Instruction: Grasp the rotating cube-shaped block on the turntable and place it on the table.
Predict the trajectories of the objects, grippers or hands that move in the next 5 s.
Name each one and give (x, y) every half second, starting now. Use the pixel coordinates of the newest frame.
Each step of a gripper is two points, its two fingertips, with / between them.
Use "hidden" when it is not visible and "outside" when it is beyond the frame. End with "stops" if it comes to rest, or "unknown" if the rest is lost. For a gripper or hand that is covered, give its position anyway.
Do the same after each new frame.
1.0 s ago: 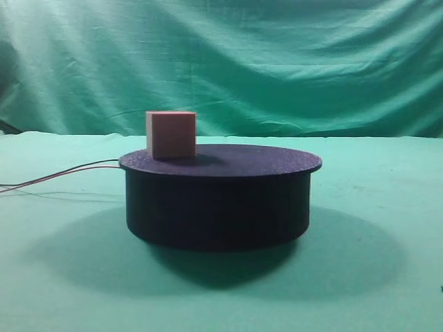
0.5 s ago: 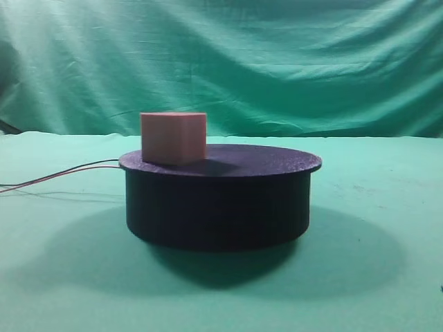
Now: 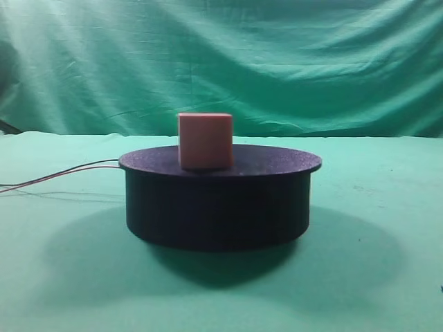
pink cube block: (205, 141) (242, 140) (269, 138) (270, 135) (247, 132) (221, 131) (191, 131) (207, 118) (304, 155) (401, 193) (437, 209)
black robot gripper: outside outside outside outside (269, 53)/(293, 66) (187, 68)/(274, 97) (180, 143)/(245, 140) (202, 132)/(234, 134) (294, 141)/(316, 142) (385, 150)/(398, 149) outside

